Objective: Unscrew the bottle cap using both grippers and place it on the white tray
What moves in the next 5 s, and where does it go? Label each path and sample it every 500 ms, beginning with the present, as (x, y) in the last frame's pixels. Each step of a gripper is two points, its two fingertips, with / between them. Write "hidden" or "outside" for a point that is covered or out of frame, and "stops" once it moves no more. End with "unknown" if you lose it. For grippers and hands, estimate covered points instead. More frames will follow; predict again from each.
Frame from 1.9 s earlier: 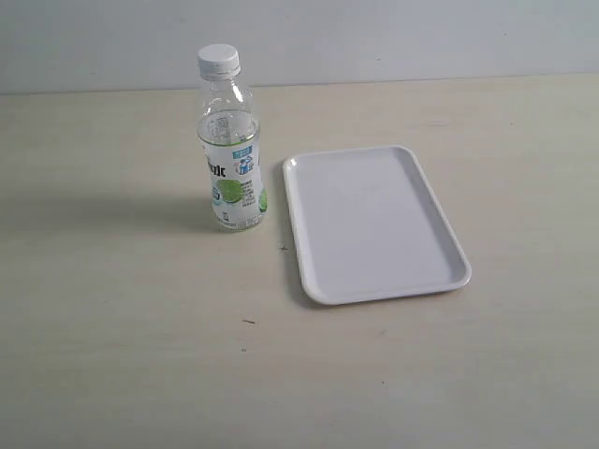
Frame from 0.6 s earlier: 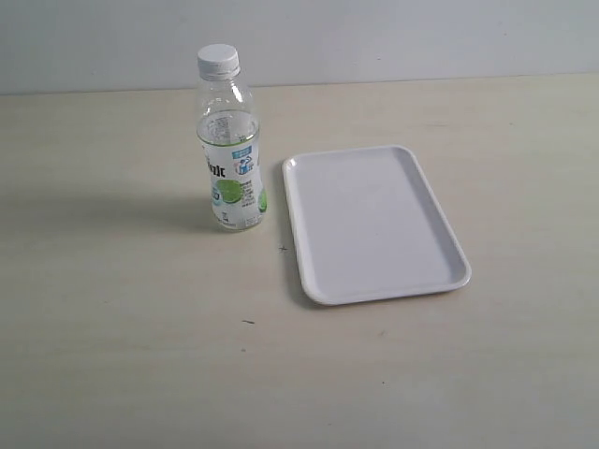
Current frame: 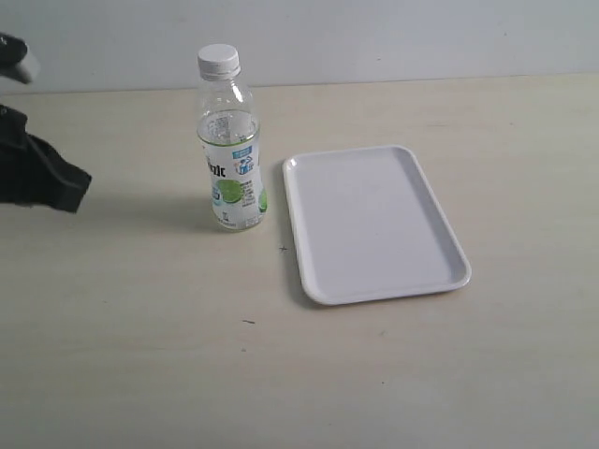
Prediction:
robot's left gripper: (91, 182)/(92, 182) (128, 159)/(129, 160) (103, 96)/(103, 96) (54, 60)/(54, 60) (32, 97)/(32, 97) outside outside outside outside (47, 80)/(48, 79) (125, 136)/(126, 136)

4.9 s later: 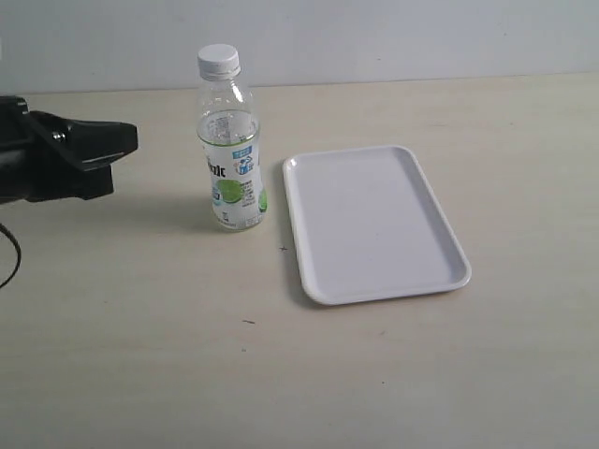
white bottle cap: (218, 59) (218, 59) (218, 59) (218, 59) (218, 59) (218, 59) (218, 59) (220, 59) (223, 60) (225, 60) (230, 59)
robot's left gripper: (135, 136)/(135, 136) (83, 111)/(84, 111) (81, 149)/(82, 150) (72, 147)/(88, 157) (106, 164)/(139, 198) (156, 194)/(186, 230) (193, 174)/(224, 206) (218, 169)/(248, 204) (240, 165)/(279, 209) (252, 155)/(292, 194) (258, 161)/(285, 185)

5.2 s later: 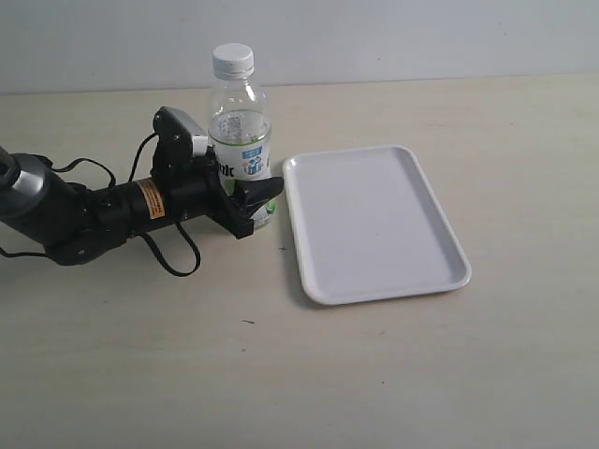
clear plastic bottle with lime label: (241, 147) (237, 136) (223, 129) (226, 136) (227, 139) (227, 139) (227, 139) (227, 137) (227, 140) (231, 146) (235, 152)
white bottle cap: (233, 58) (227, 39) (240, 28) (229, 34) (229, 40) (228, 40) (228, 39) (227, 38) (231, 45) (239, 54) (247, 62)
robot's left gripper: (259, 161)/(285, 185) (258, 154)/(283, 178) (238, 153)/(255, 186) (248, 160)/(265, 190) (250, 161)/(267, 192) (251, 160)/(267, 192) (251, 160)/(267, 192) (250, 158)/(267, 189) (247, 160)/(264, 192) (252, 167)/(269, 202) (252, 167)/(269, 202)
robot's right gripper: outside outside outside outside outside outside outside outside (449, 21)/(460, 23) (339, 14)/(373, 24) (319, 62)/(360, 61)

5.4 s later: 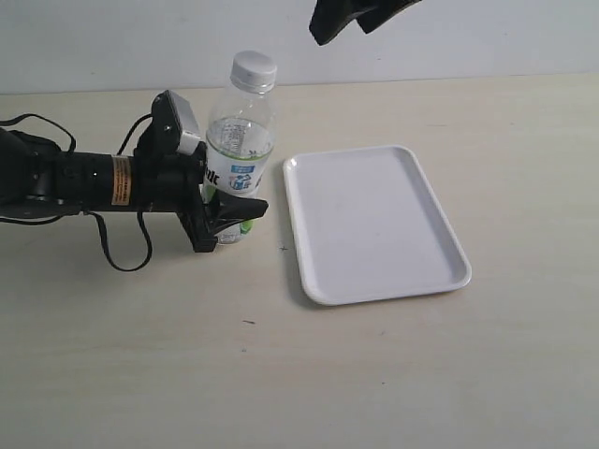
white bottle cap: (254, 69) (256, 75) (257, 80) (261, 84) stops
robot's right gripper: (313, 40)/(357, 30) (271, 22)/(317, 23) (243, 64)/(289, 64) (233, 83)/(278, 76) (241, 93)/(278, 83) (242, 102)/(275, 94) (237, 101)/(279, 89) (237, 93)/(279, 81) (244, 94)/(272, 81) (257, 107)/(258, 75) (256, 105)/(258, 74)

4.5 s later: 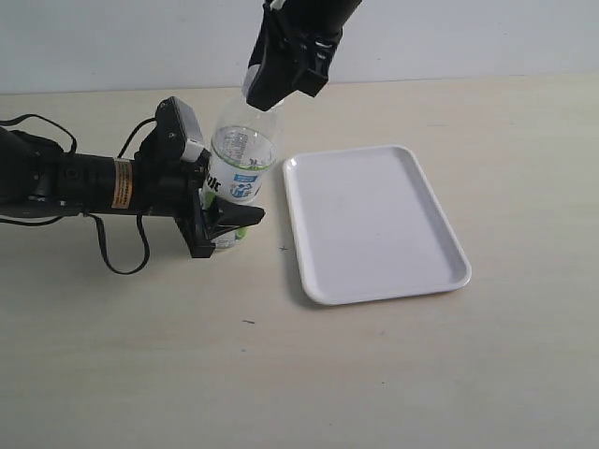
clear plastic bottle with lime label: (241, 164) (241, 164) (241, 164) (241, 165) (241, 165) (241, 165) (241, 165) (242, 164) (242, 164) (243, 163) (234, 147)
white bottle cap: (265, 83) (265, 82) (266, 83) (266, 83) (266, 83) (266, 83) (266, 83) (269, 82) (269, 81) (287, 54) (345, 60)
robot's left gripper: (250, 180)/(264, 217) (250, 179)/(265, 216) (250, 180)/(265, 217) (250, 180)/(264, 217) (250, 180)/(264, 217) (250, 180)/(264, 217) (250, 180)/(264, 217) (250, 180)/(265, 217) (250, 179)/(264, 216) (251, 179)/(265, 216) (245, 162)/(261, 197)
robot's right gripper: (257, 107)/(258, 75) (256, 105)/(258, 74) (227, 89)/(241, 48) (231, 35)/(291, 42) (230, 67)/(290, 75) (229, 74)/(288, 82) (239, 82)/(280, 87) (251, 95)/(273, 77) (257, 102)/(263, 72) (271, 71)/(279, 40) (341, 48)/(375, 38)

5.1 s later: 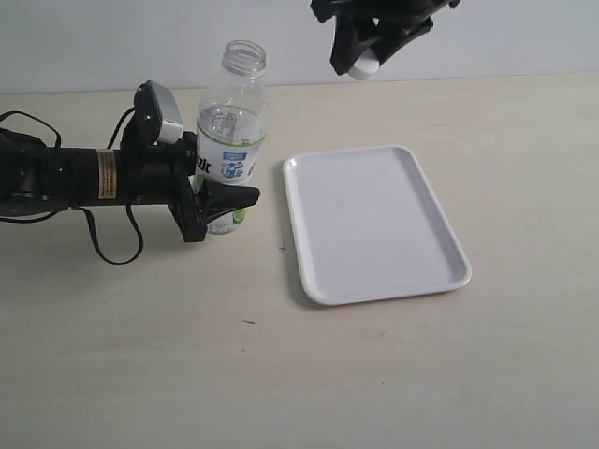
clear plastic bottle with lime label: (231, 141) (230, 138) (229, 136) (229, 136) (229, 136) (230, 137) (229, 149) (226, 153) (223, 155) (217, 155) (211, 150)
white bottle cap: (362, 64) (374, 169) (374, 203) (375, 207) stops
robot's left gripper: (246, 161)/(261, 196) (244, 157)/(261, 191) (244, 157)/(261, 191) (244, 157)/(261, 191) (244, 157)/(261, 191) (246, 154)/(262, 189) (253, 170)/(269, 201) (251, 174)/(269, 202) (246, 168)/(271, 201) (246, 147)/(270, 184) (216, 136)/(237, 174)
robot's right gripper: (334, 74)/(368, 69) (354, 187)/(387, 181) (357, 217)/(389, 212) (355, 208)/(386, 203) (351, 208)/(389, 202) (343, 177)/(396, 170) (356, 15)/(423, 10) outside outside outside outside

